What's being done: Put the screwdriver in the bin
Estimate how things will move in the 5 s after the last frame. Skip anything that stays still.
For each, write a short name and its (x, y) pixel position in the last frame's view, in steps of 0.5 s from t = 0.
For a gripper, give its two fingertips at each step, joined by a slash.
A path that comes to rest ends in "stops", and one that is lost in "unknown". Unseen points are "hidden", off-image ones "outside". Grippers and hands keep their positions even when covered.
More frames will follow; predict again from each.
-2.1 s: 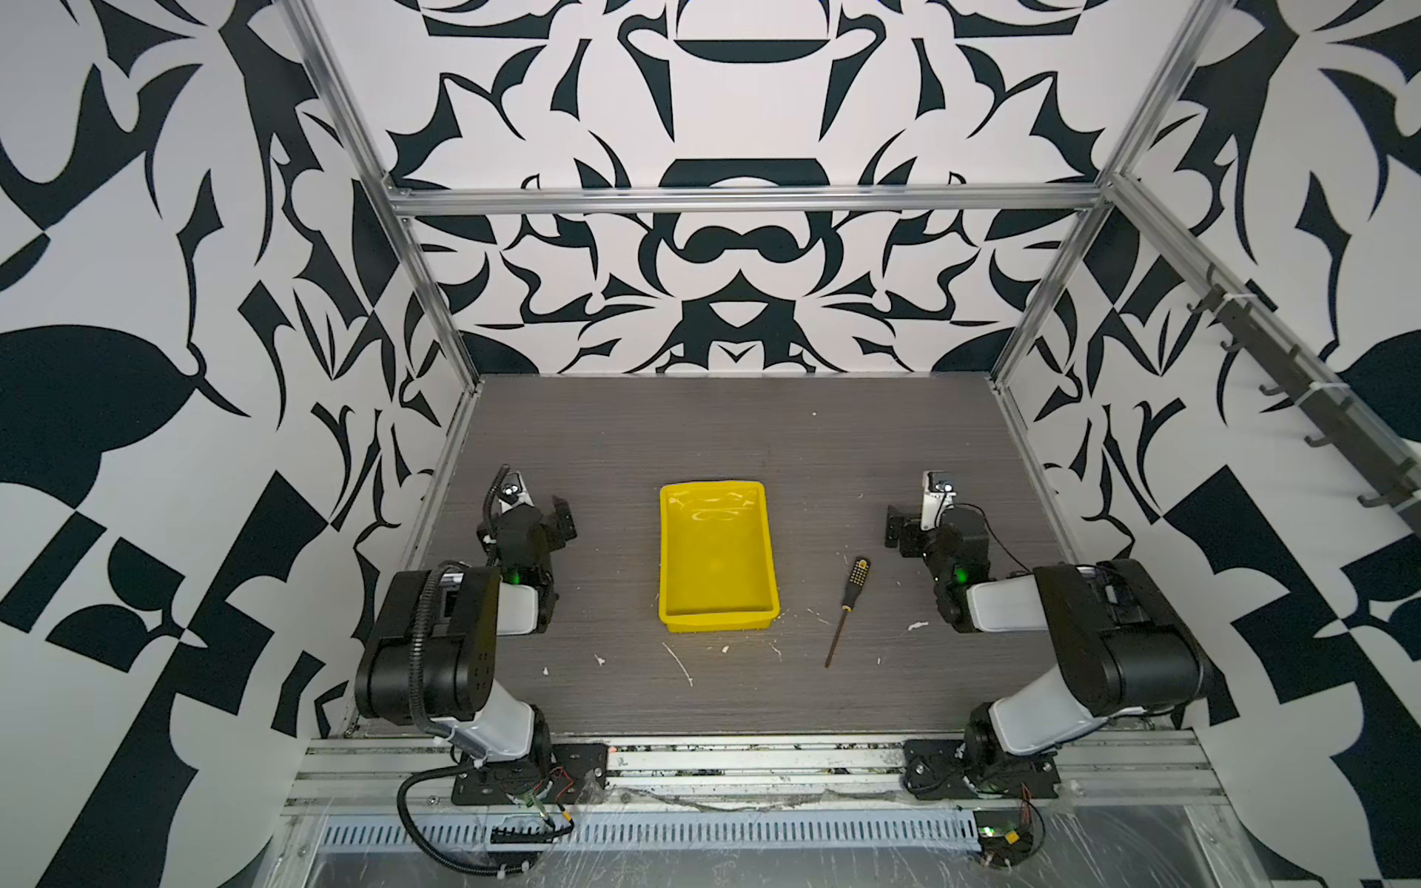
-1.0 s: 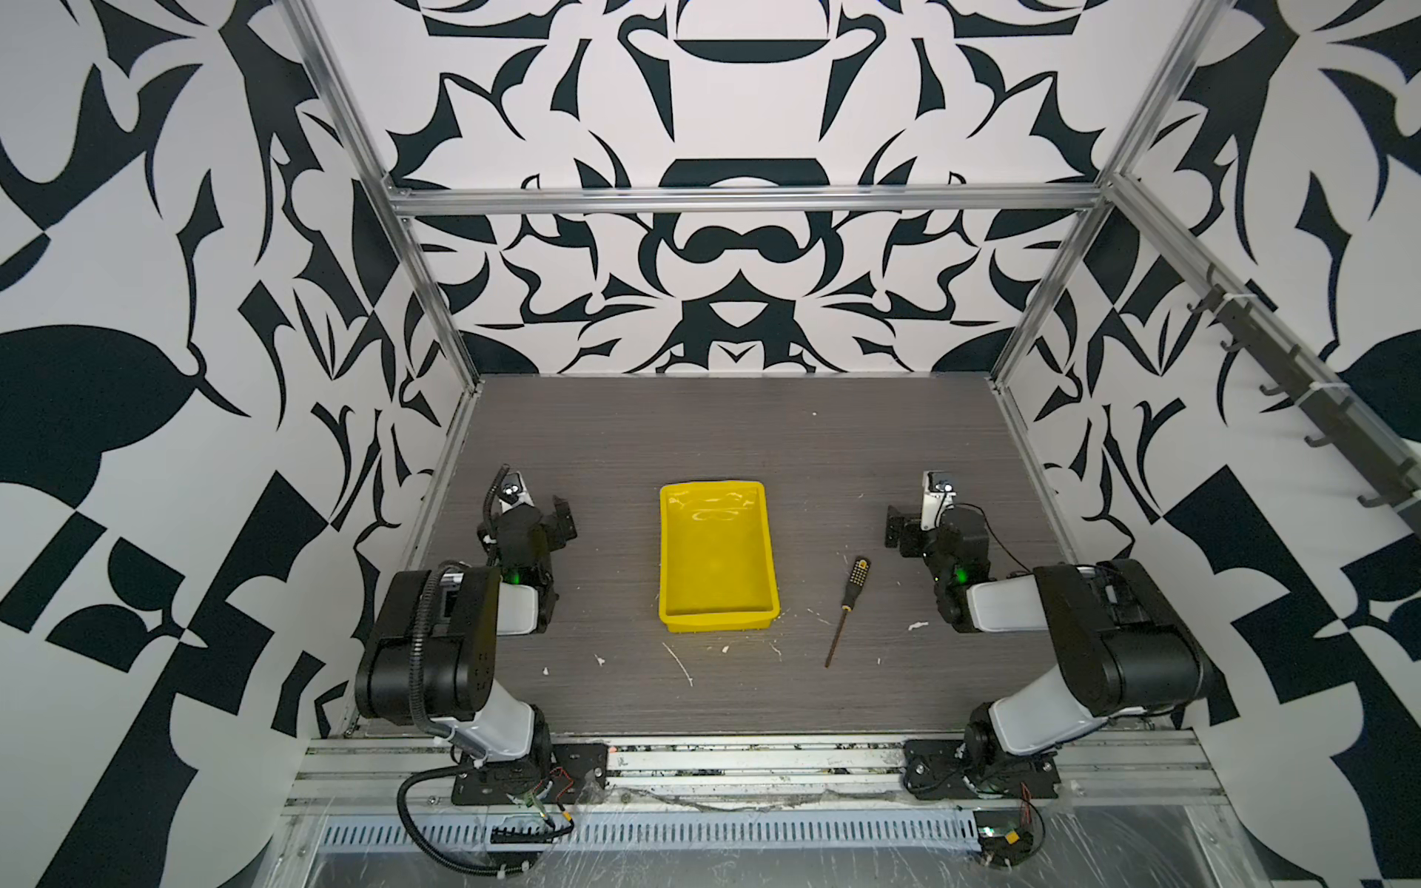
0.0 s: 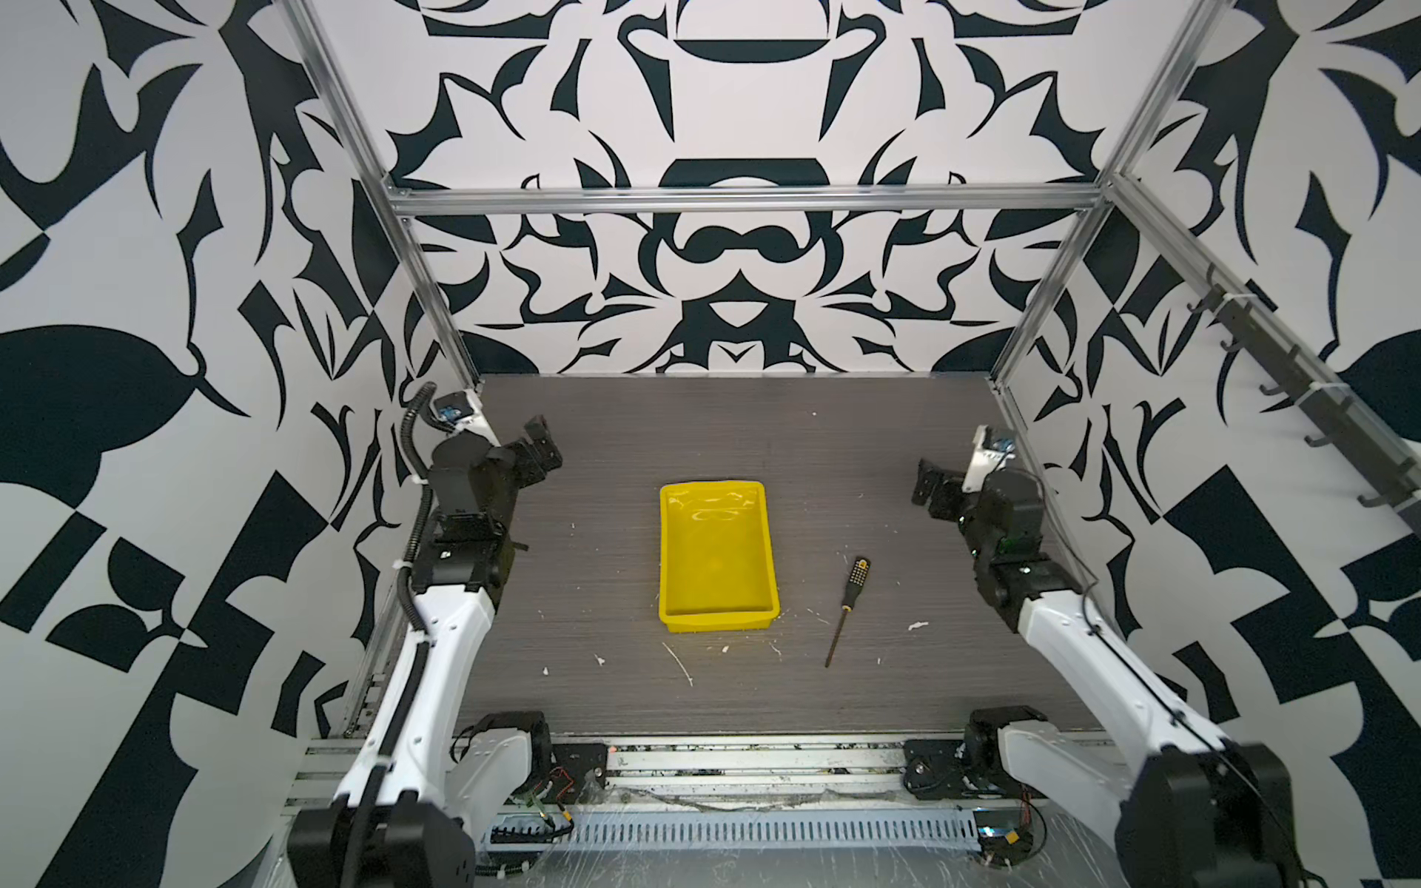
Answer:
black and yellow screwdriver: (848, 606) (848, 606) (848, 606) (848, 606) (848, 606) (849, 606) (857, 604) (774, 528) (704, 551) stops
left gripper: (508, 428)/(542, 420) (540, 557)/(564, 553) (545, 565)/(566, 562) stops
right gripper: (924, 462)/(955, 468) (937, 564)/(959, 548) (878, 588)/(898, 567) (852, 582)/(873, 571) (846, 579)/(869, 574) (846, 577)/(864, 577) (855, 573)/(873, 573) (768, 499)/(786, 499) (693, 522)/(713, 522) stops

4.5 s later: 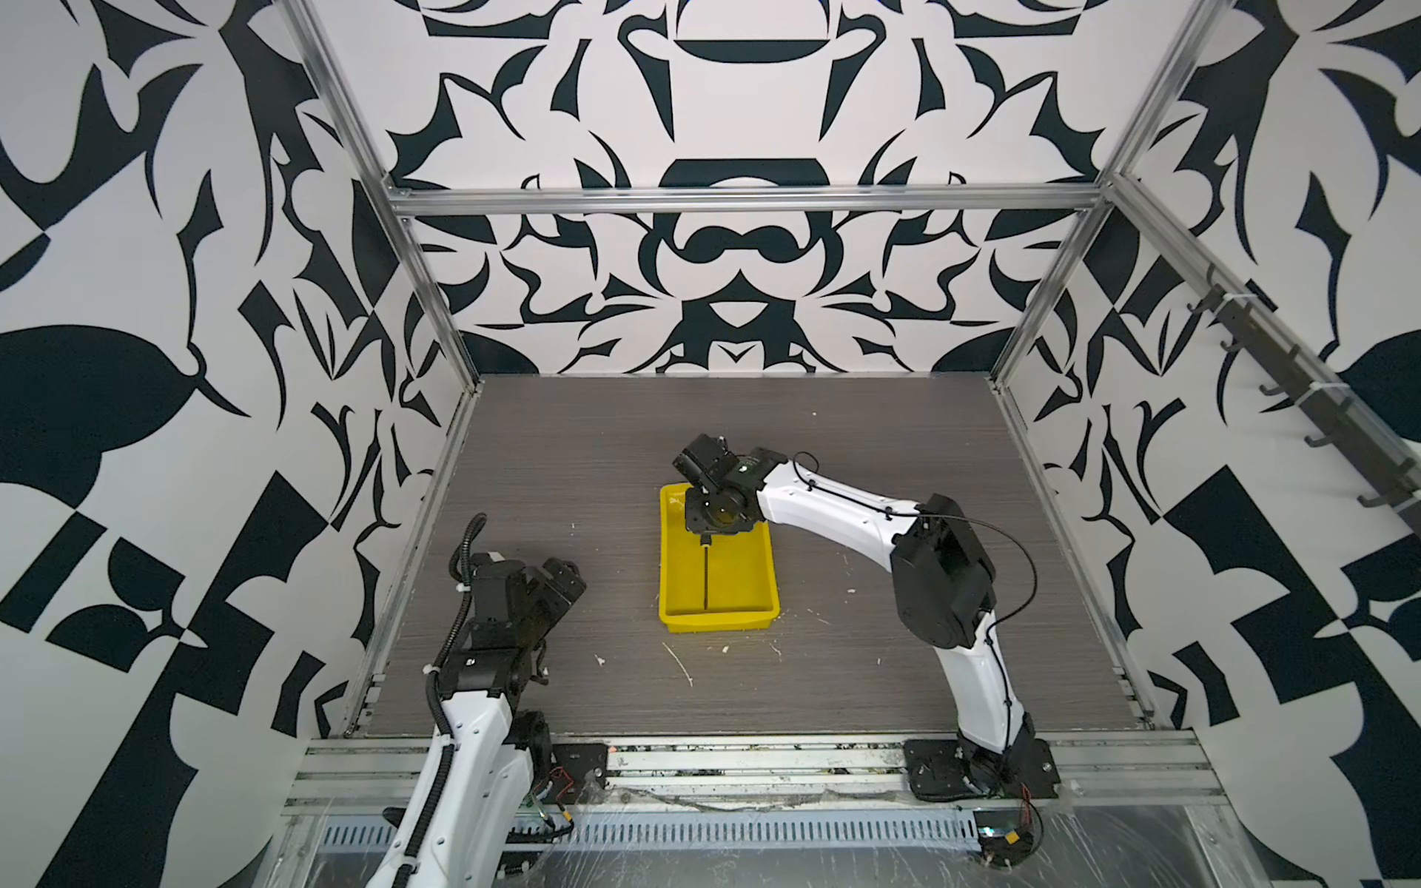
left gripper: (551, 568)/(571, 568) (551, 568)/(571, 568) (551, 568)/(571, 568) (551, 568)/(571, 568) (552, 567)/(572, 568) (553, 566)/(573, 568) (553, 566)/(573, 568) (553, 566)/(573, 568) (553, 566)/(573, 568) (549, 558)/(572, 563) (526, 508)/(551, 512)
right gripper: (695, 524)/(715, 524) (695, 529)/(715, 529) (693, 532)/(720, 532) (695, 526)/(727, 526) (765, 503)/(794, 499) (842, 522)/(871, 515) (885, 524)/(916, 521) (892, 522)/(923, 520) (904, 510)/(935, 510) (898, 512)/(929, 512) (893, 515)/(924, 515)

